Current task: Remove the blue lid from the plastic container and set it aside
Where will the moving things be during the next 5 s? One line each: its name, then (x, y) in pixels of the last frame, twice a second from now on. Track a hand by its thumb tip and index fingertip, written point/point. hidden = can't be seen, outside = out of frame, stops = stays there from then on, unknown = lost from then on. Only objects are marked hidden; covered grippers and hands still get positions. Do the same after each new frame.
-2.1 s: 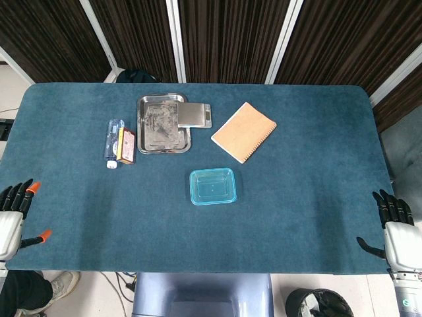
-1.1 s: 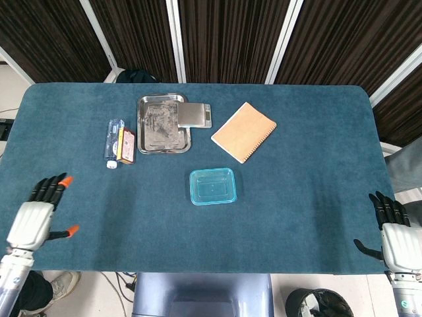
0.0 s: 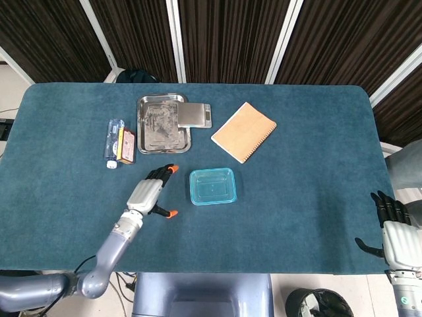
blue plastic lid: (213, 186) (213, 186) (217, 187) (219, 190) (219, 203) (221, 212) (226, 218) (232, 218) (237, 218) stops
clear plastic container: (213, 187) (213, 187) (217, 188) (219, 191) (219, 203) (221, 213) (226, 218) (232, 218) (237, 219) stops
left robot hand: (177, 212)/(178, 167) (198, 210)/(200, 167) (213, 208)/(214, 166) (212, 208)/(217, 170) (208, 219)/(220, 181) (209, 227)/(223, 190) (214, 232)/(229, 195) (220, 232)/(235, 195) (226, 233)/(240, 196) stops
right robot hand: (355, 238)/(371, 193) (354, 238)/(369, 193) (353, 238)/(369, 193) (350, 238)/(365, 192) (336, 238)/(348, 192) (313, 239)/(321, 193) (293, 239)/(300, 194) (272, 237)/(278, 193) (258, 238)/(265, 195) (255, 239)/(262, 196) (249, 241)/(257, 198)

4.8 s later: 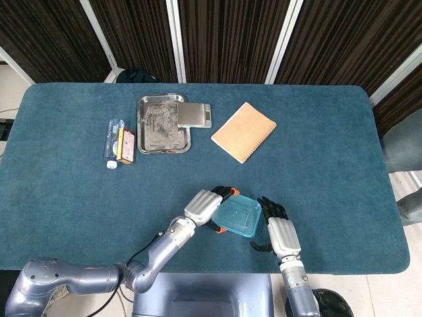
right robot hand: (251, 242)/(258, 199) (247, 240)/(256, 196) (248, 241)/(257, 197) (248, 241)/(258, 197) (248, 239)/(259, 194) (247, 237)/(259, 192) (245, 233)/(261, 188) (248, 234)/(260, 188) (250, 236)/(258, 187) (251, 227)/(253, 204) (253, 222)/(253, 212)

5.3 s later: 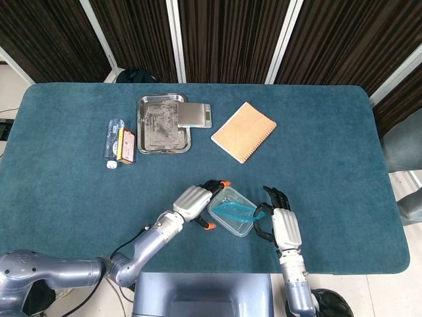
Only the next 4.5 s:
blue plastic lid: (237, 212) (237, 209) (238, 195) (251, 179) (268, 167) (288, 176) (302, 178) (319, 188) stops
clear plastic container: (233, 211) (231, 213) (234, 209) (235, 204) stops
left robot hand: (216, 226)/(230, 184) (212, 216)/(225, 172) (206, 207)/(217, 160) (199, 200)/(207, 152) (189, 194)/(195, 144) (172, 189)/(176, 138) (165, 189)/(168, 137) (157, 192)/(159, 140) (126, 204)/(126, 152) (92, 220)/(90, 170)
right robot hand: (255, 220)/(255, 215) (254, 215)/(253, 211) (253, 201)/(254, 196) (265, 186)/(267, 180) (282, 175)/(283, 169) (300, 179)/(304, 170) (315, 172)/(332, 143) (313, 174)/(331, 140) (318, 197)/(334, 156) (334, 225)/(348, 178)

